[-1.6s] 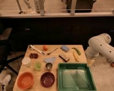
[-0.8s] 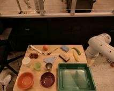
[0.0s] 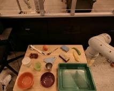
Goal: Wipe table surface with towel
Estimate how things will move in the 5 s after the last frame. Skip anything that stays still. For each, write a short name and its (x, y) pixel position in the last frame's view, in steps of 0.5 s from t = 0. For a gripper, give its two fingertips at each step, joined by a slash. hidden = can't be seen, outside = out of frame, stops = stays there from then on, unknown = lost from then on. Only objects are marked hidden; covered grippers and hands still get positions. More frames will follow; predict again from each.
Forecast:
robot's right gripper: (88, 66)/(84, 53) (87, 65)/(84, 53) (80, 59)/(77, 47) (73, 57)/(69, 45) (71, 56)/(66, 45) (69, 56)/(65, 45) (62, 57)/(59, 46) (56, 58)/(52, 48) (55, 60)/(51, 49) (53, 60)/(49, 51) (52, 60)/(49, 50)

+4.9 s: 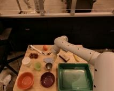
light blue towel: (50, 60) (50, 60) (50, 60) (50, 60) (50, 60) (50, 60) (51, 60) (53, 60) (50, 59) (49, 61) (52, 61)
robot's right gripper: (52, 60)/(49, 51) (53, 62)/(50, 52) (52, 63)/(49, 54) (51, 63)/(48, 54) (51, 63)/(48, 55) (50, 61)/(49, 58) (51, 60)/(51, 59) (54, 59)/(54, 58) (50, 57)/(50, 57) (48, 60)/(48, 60) (52, 61)/(51, 60)

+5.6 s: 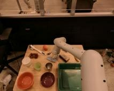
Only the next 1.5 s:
light blue towel: (53, 59) (49, 59) (48, 62) (50, 64)
robot's right gripper: (52, 58)/(52, 57) (48, 58)/(48, 57) (47, 62)/(47, 61) (52, 63)/(52, 62)

